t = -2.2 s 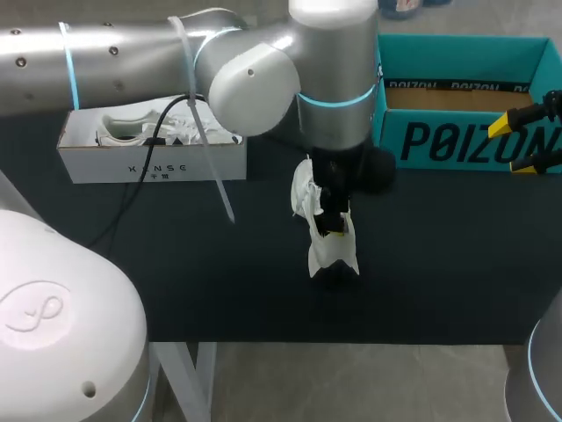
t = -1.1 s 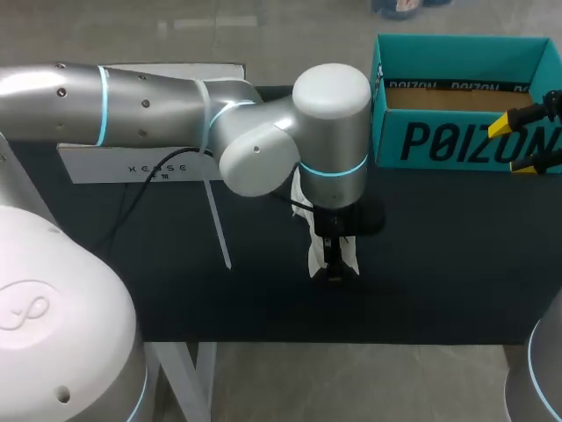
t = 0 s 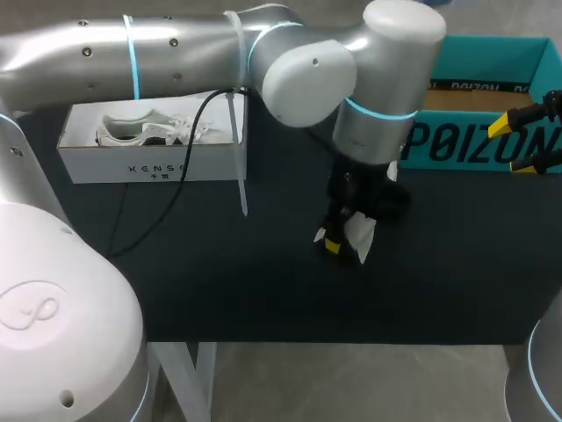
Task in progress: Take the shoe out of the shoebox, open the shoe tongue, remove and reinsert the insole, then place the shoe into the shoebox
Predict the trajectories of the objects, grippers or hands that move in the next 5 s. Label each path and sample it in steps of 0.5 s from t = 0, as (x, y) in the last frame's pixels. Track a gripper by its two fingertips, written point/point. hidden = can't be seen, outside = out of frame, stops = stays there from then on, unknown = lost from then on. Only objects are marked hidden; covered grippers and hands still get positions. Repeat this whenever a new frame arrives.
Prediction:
white sneaker with black logo: (360, 209) (389, 227) (379, 236) (370, 244) (353, 244) (308, 208) (269, 168) (237, 132) (232, 124) (209, 117) (180, 87)
robot's left gripper: (337, 245)/(333, 250) (334, 258)/(327, 260) (296, 253)/(288, 252) (291, 256)/(283, 254) (288, 253)/(280, 252) (237, 208)/(229, 206) (192, 166)/(184, 164) (155, 133)/(147, 131) (156, 131)/(147, 130) (137, 118)/(130, 117) (107, 87)/(100, 85)

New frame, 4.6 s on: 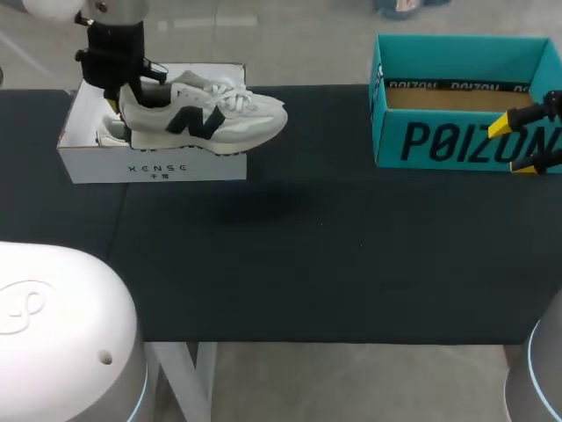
white sneaker with black logo: (203, 115) (174, 80) (156, 62) (155, 74) (161, 87) (167, 100) (167, 104) stops
robot's left gripper: (127, 114)/(120, 112) (104, 78)/(97, 76) (86, 56)/(79, 54) (91, 67)/(85, 65) (102, 92)/(96, 91) (109, 105)/(102, 104) (122, 101)/(94, 98) (128, 107)/(90, 103) (123, 130)/(87, 129) (124, 136)/(85, 137) (124, 140)/(89, 142)

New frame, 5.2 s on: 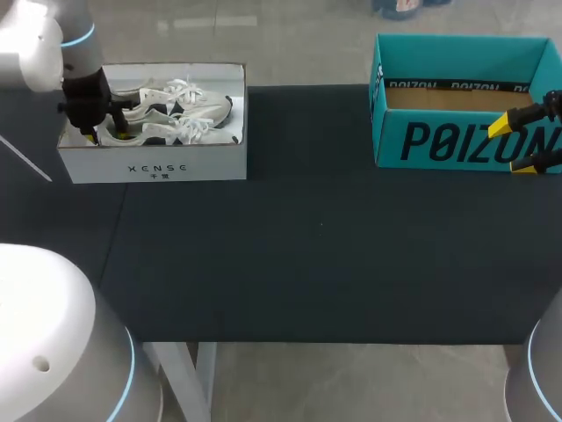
white sneaker with black logo: (167, 137) (159, 126) (182, 134) (225, 155) (268, 176) (287, 195) (300, 212) (311, 227) stops
robot's left gripper: (120, 141)/(97, 142) (100, 140)/(95, 140) (98, 117)/(92, 117) (112, 112)/(106, 113) (185, 169)/(179, 169) (221, 211)/(215, 211) (238, 227)/(232, 226) (257, 216)/(224, 215) (253, 175)/(212, 188) (247, 168)/(211, 190) (225, 139)/(198, 169)

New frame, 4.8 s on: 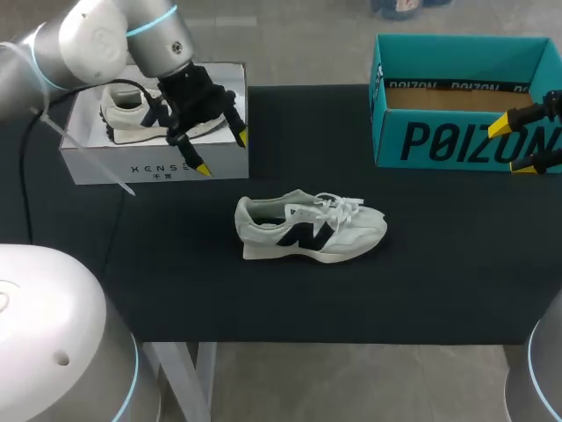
robot's left gripper: (242, 150)/(210, 176) (213, 151)/(195, 186) (219, 181)/(220, 217) (222, 199)/(224, 236) (232, 210)/(234, 244) (250, 215)/(253, 248) (258, 221)/(262, 255) stops
robot's right gripper: (489, 135)/(508, 166) (489, 135)/(508, 166) (489, 135)/(508, 166) (489, 135)/(508, 166) (489, 135)/(508, 166) (489, 135)/(508, 166) (489, 135)/(508, 166) (489, 135)/(508, 166) (427, 147)/(454, 168) (367, 157)/(405, 172) (356, 161)/(398, 172)

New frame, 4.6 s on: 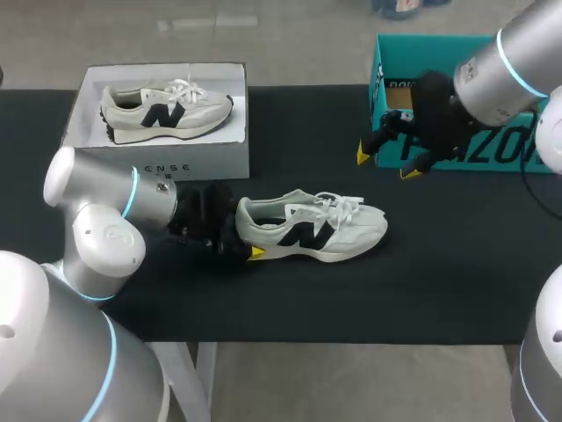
robot's right gripper: (359, 160)/(399, 173) (358, 162)/(401, 172) (331, 168)/(377, 170) (299, 187)/(343, 181) (275, 203)/(317, 192) (274, 219)/(315, 209) (291, 216)/(330, 207) (309, 206)/(318, 204) (333, 199)/(335, 199) (360, 203)/(362, 203) (356, 209)/(383, 209)

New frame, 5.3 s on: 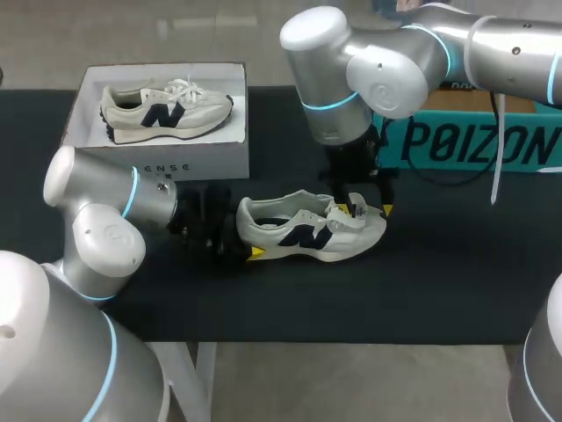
robot's right gripper: (352, 212)/(385, 213) (322, 180)/(367, 173) (311, 180)/(353, 161) (300, 178)/(323, 152) (304, 181)/(305, 177) (304, 184)/(304, 184) (298, 206)/(298, 206) (301, 217)/(301, 217) (303, 222)/(303, 222) (302, 230)/(300, 219) (302, 239)/(300, 227)

